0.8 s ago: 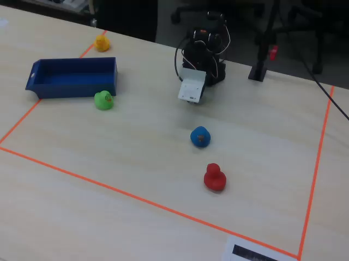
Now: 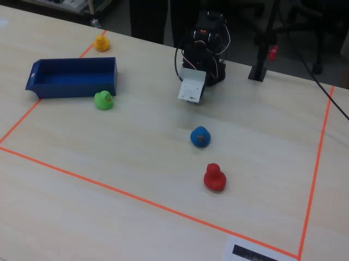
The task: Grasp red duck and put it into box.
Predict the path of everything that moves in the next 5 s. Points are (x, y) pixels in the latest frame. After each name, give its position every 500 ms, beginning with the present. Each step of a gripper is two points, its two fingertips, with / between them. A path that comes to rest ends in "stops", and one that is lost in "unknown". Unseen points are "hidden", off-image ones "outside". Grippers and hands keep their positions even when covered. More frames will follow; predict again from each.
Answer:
red duck: (215, 178) (215, 178) (215, 178) (215, 178) (215, 178) (215, 178) (215, 178) (215, 178) (211, 179) (208, 180) (204, 171)
black robot gripper: (188, 102)/(191, 103) (188, 102)/(191, 103) (188, 102)/(191, 103) (188, 102)/(191, 103) (188, 102)/(191, 103) (188, 102)/(191, 103) (195, 108)/(204, 109) (216, 136)/(236, 136) (206, 154)/(227, 154) (195, 171)/(218, 172) (191, 167)/(212, 168)

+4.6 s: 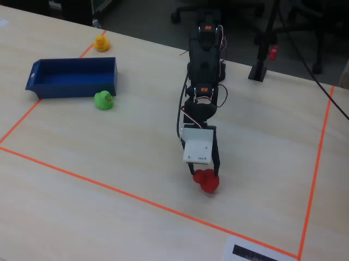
red duck: (207, 180) (203, 169) (200, 159) (196, 148) (135, 97) (74, 45) (84, 73) (91, 80) stops
black robot gripper: (193, 175)/(216, 176) (191, 165)/(210, 166) (189, 156)/(204, 157) (187, 146)/(198, 148) (130, 94)/(135, 97) (73, 42)/(73, 47) (82, 69)/(81, 75) (79, 68)/(76, 80) (138, 76)/(141, 81) (183, 95)/(188, 96) (188, 103)/(192, 103)

